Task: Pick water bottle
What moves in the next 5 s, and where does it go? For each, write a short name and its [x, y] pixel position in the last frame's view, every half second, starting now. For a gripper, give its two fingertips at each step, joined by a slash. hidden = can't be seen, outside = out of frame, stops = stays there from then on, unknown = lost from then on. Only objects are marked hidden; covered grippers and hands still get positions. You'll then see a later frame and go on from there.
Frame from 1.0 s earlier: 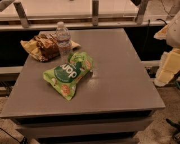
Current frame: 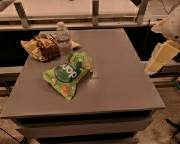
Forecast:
robot gripper: [148, 72]/[152, 29] [135, 63]/[146, 21] [133, 59]/[145, 18] [128, 53]/[139, 13] [114, 37]/[124, 1] [105, 29]/[115, 0] [101, 26]/[110, 0] [93, 33]/[98, 3] [84, 40]/[87, 10] [74, 42]/[79, 14] [70, 46]/[75, 20]

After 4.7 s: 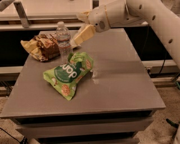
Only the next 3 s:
clear plastic water bottle: [64, 43] [64, 43] [63, 44] [60, 45] [54, 49] [60, 42] [67, 35]
robot gripper: [72, 43]/[78, 16] [68, 47]/[74, 22] [59, 48]/[66, 26] [49, 47]/[56, 29] [42, 43]/[44, 32] [49, 35]/[51, 26] [57, 28]/[58, 19]

